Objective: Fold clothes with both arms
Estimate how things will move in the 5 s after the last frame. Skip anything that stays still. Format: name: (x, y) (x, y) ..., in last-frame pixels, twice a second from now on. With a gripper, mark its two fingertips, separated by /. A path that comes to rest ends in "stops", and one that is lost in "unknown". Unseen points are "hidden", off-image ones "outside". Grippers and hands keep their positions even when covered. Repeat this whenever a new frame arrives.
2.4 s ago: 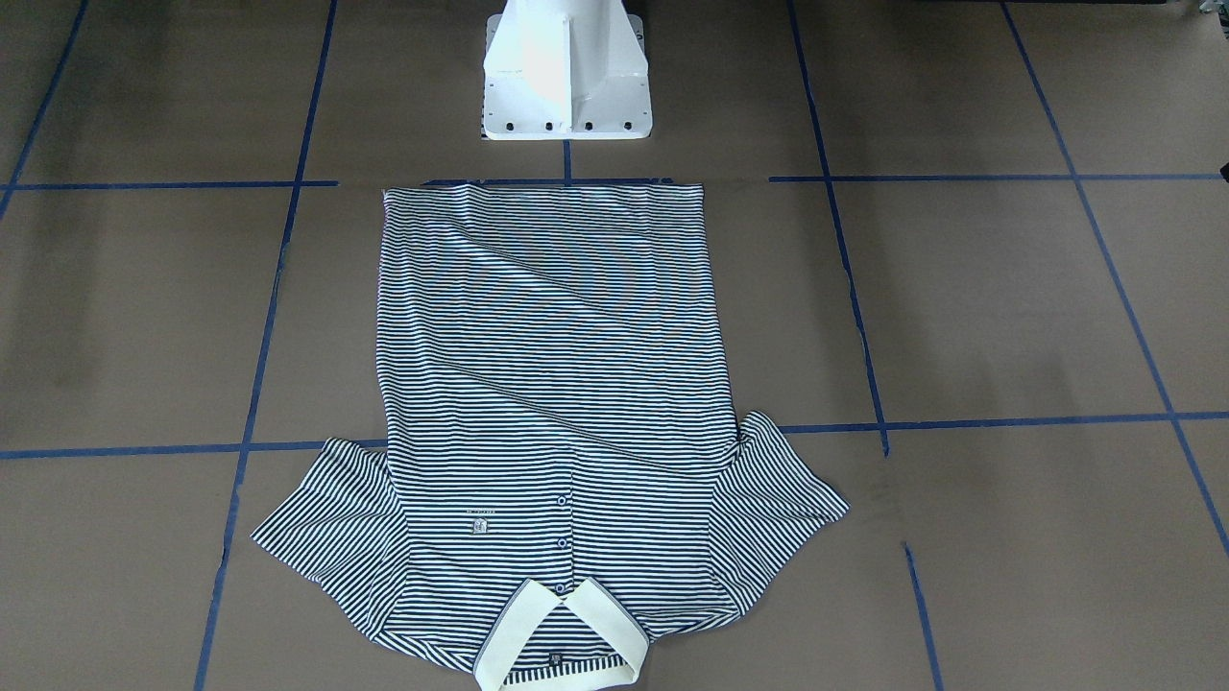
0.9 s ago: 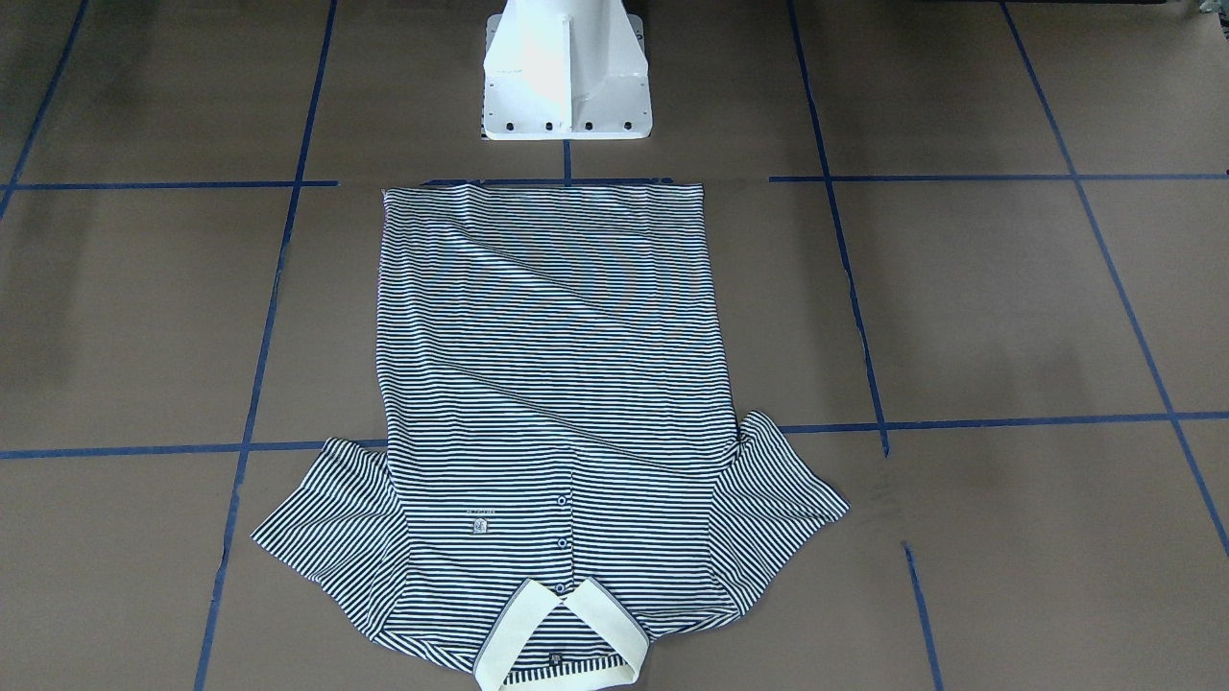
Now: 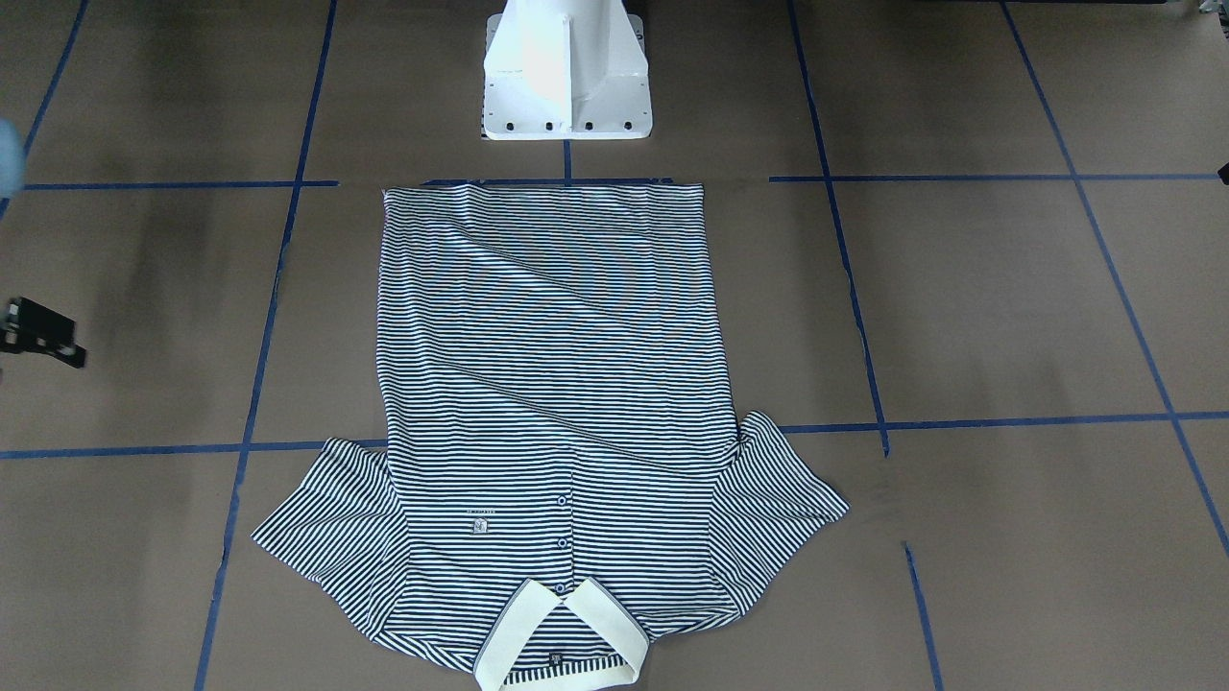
robot's left gripper: outside outside/(1221, 183) outside/(1221, 183) outside/(1221, 183) outside/(1221, 183) outside/(1220, 183) outside/(1220, 182) outside/(1220, 183) outside/(1223, 211) (1168, 343)/(1093, 329) (996, 450)/(932, 462)
robot's right gripper: (92, 368)/(13, 384) (278, 489)/(206, 485) (286, 546)/(234, 532) (289, 547)/(242, 534) (274, 542)/(272, 541) (372, 516)/(371, 515) (449, 525)/(448, 524) (449, 552)/(447, 551) (503, 543)/(449, 521) (459, 450)/(394, 434) (398, 398)/(337, 386)

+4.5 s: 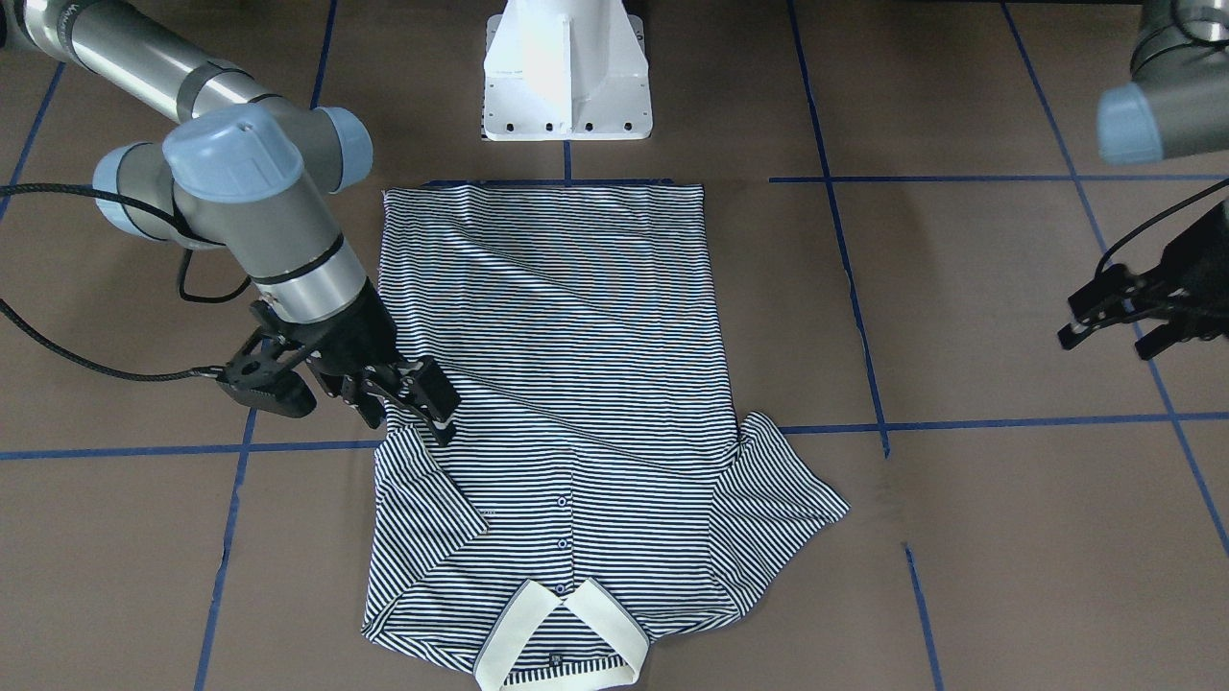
robot's left gripper: (1148, 356)/(1074, 344) (980, 457)/(917, 471) (859, 490)/(809, 506) (852, 508)/(812, 520) (851, 509)/(814, 520) (849, 510)/(819, 520) (832, 517)/(831, 517) (788, 495)/(788, 495) (700, 487)/(699, 487) (673, 517)/(672, 517) (663, 519)/(658, 520)
robot's right gripper: (451, 443)/(386, 427) (396, 397)/(335, 385) (380, 398)/(321, 384) (379, 398)/(321, 384) (387, 396)/(328, 382) (390, 394)/(331, 381) (391, 394)/(332, 381) (393, 393)/(334, 380) (393, 392)/(334, 378) (394, 392)/(335, 379) (402, 387)/(343, 374)

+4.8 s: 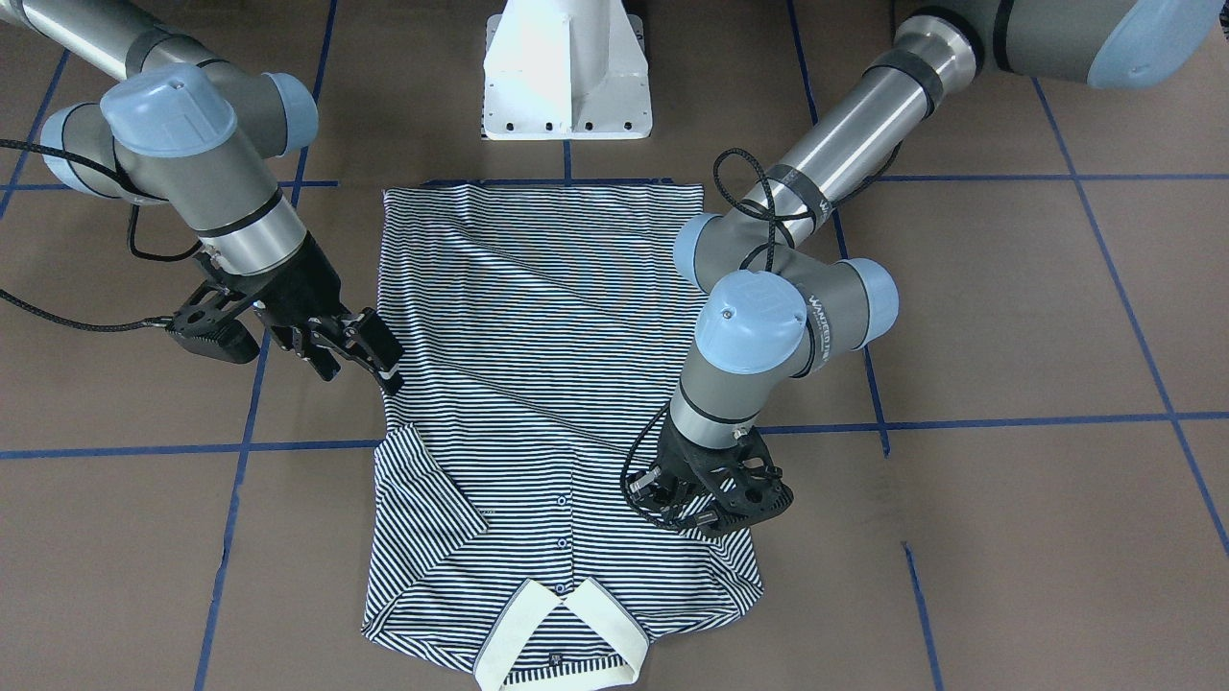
robot's left gripper: (664, 522)/(663, 522) (668, 473)/(637, 480) (682, 364)/(641, 366) (692, 346)/(651, 346) (691, 343)/(650, 344) (691, 342)/(650, 343) (694, 325)/(654, 326) (699, 211)/(666, 215) (712, 185)/(682, 193) stops
robot's right gripper: (396, 391)/(338, 378) (422, 355)/(365, 342) (466, 242)/(415, 225) (437, 203)/(399, 182) (407, 210)/(376, 190) (401, 207)/(387, 198) (400, 199)/(399, 198) stops

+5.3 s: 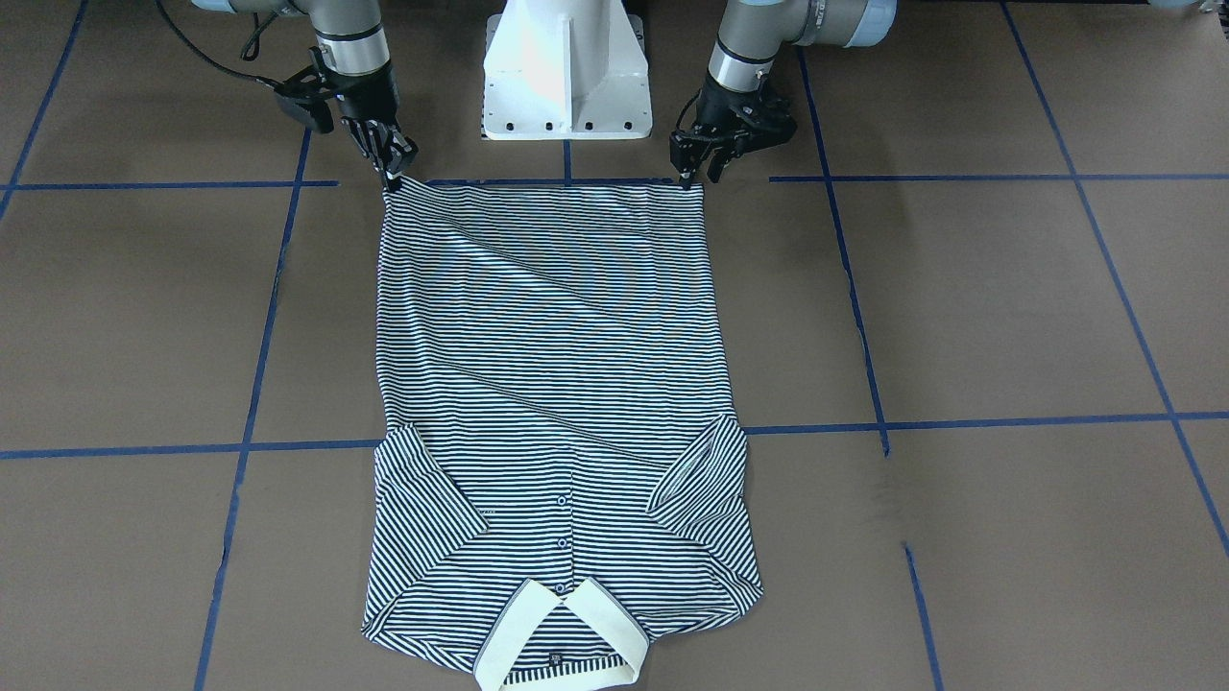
striped polo shirt: (557, 426) (554, 421) (552, 415) (549, 408) (548, 387) (547, 367) (550, 395) (552, 428) (554, 444) stops
robot's left gripper: (709, 187)/(683, 194) (703, 193)/(682, 199) (689, 191)/(688, 191) (678, 146)/(677, 146) (675, 95)/(674, 95) (677, 136)/(676, 136) (716, 277)/(715, 277) (755, 396)/(754, 397) (757, 445)/(756, 445) (758, 466)/(757, 467) (765, 472)/(764, 472)
robot's right gripper: (396, 192)/(395, 191) (394, 192)/(393, 191) (393, 192)/(392, 191) (375, 169)/(374, 168) (370, 129)/(369, 129) (376, 162)/(375, 162) (373, 304)/(371, 304) (338, 440)/(337, 439) (350, 490)/(349, 490) (353, 512)/(352, 511) (356, 521)/(355, 520)

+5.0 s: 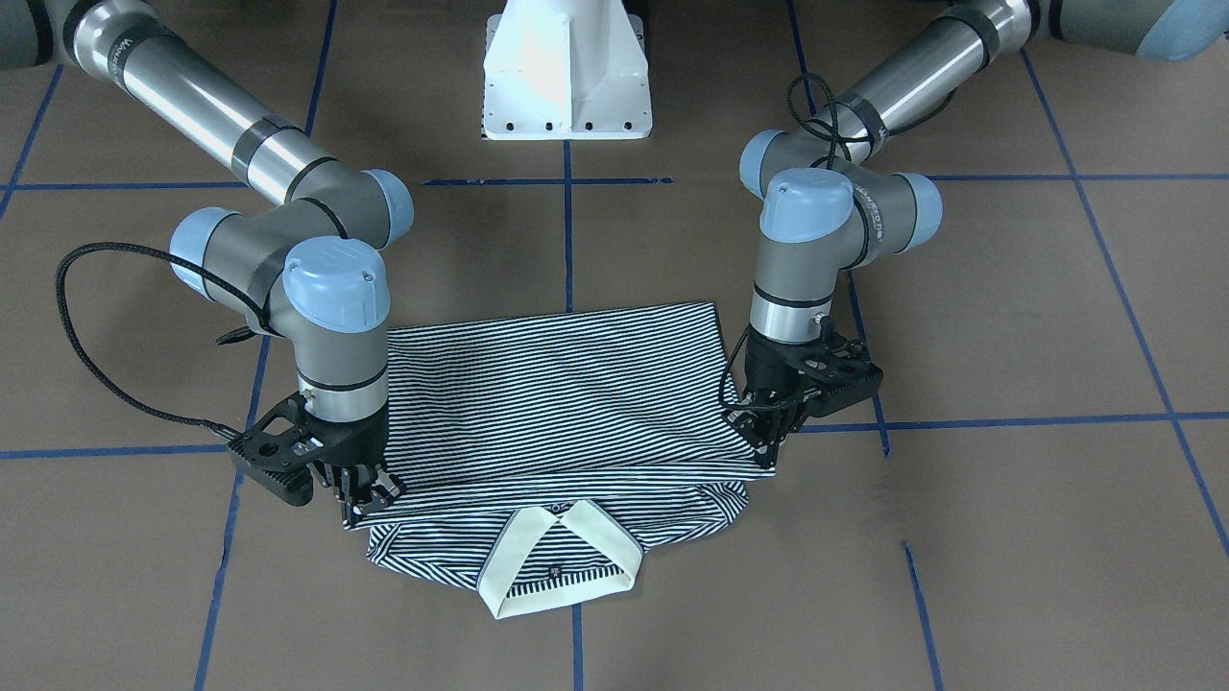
striped polo shirt: (555, 447) (555, 449) (555, 449) (555, 449) (555, 449) (555, 449) (555, 449) (555, 449) (555, 448) (546, 428) (519, 371)
robot's left gripper: (764, 472)/(763, 472) (768, 475)/(767, 475) (768, 473)/(761, 476) (756, 457)/(742, 462) (751, 442)/(735, 447) (756, 441)/(741, 446) (760, 441)/(744, 446) (761, 441)/(745, 446) (761, 441)/(745, 446) (760, 440)/(744, 445) (737, 420)/(720, 424)
robot's right gripper: (356, 520)/(355, 519) (360, 527)/(359, 526) (367, 526)/(362, 523) (376, 497)/(355, 484) (351, 405)/(327, 388) (381, 368)/(356, 344) (393, 359)/(366, 335) (392, 358)/(367, 336) (377, 350)/(375, 349) (382, 314)/(381, 314) (384, 190)/(383, 190)

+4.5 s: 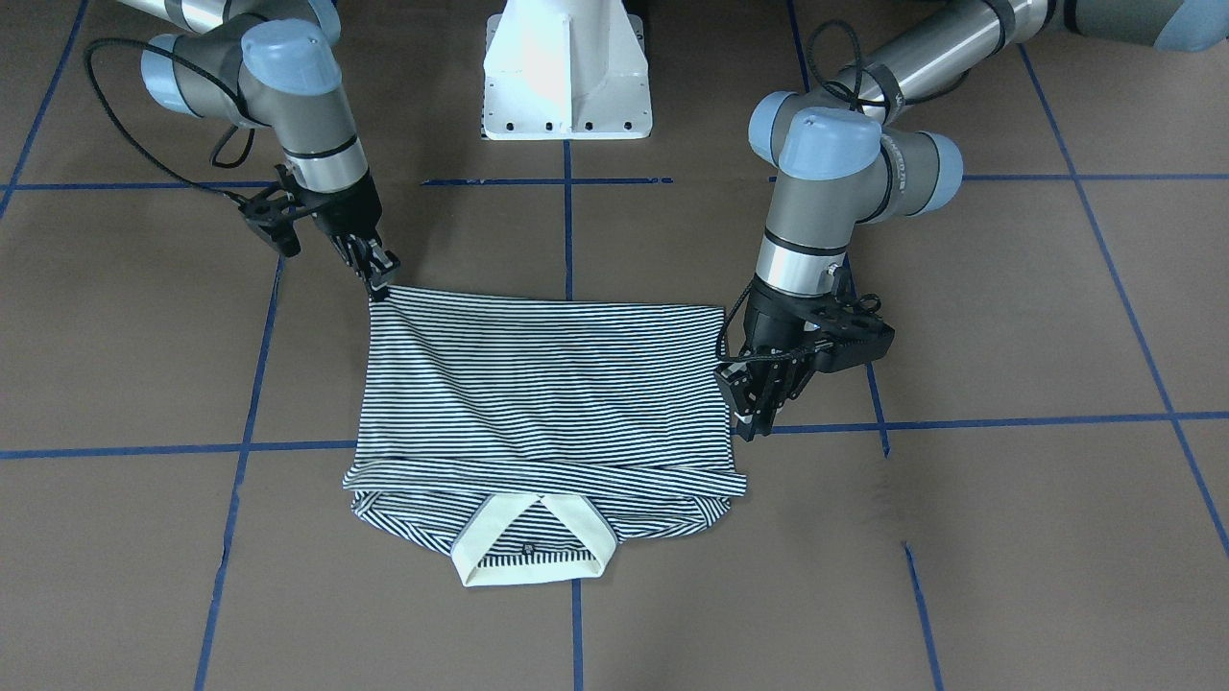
striped polo shirt: (545, 426) (516, 365) (487, 303) (463, 251) (463, 251) (463, 251) (463, 251) (463, 251) (465, 251) (466, 251) (522, 288)
robot's left gripper: (759, 440)/(743, 445) (732, 415)/(715, 419) (692, 352)/(663, 354) (689, 291)/(648, 294) (678, 266)/(639, 273) (675, 247)/(638, 255) (665, 235)/(634, 241) (664, 241)/(639, 247) (659, 246)/(650, 248) (665, 247)/(664, 247) (703, 300)/(702, 300)
robot's right gripper: (382, 305)/(381, 304) (385, 178)/(384, 178) (405, 91)/(404, 90) (417, 83)/(382, 65) (406, 128)/(359, 98) (417, 163)/(368, 135) (425, 174)/(377, 146) stops

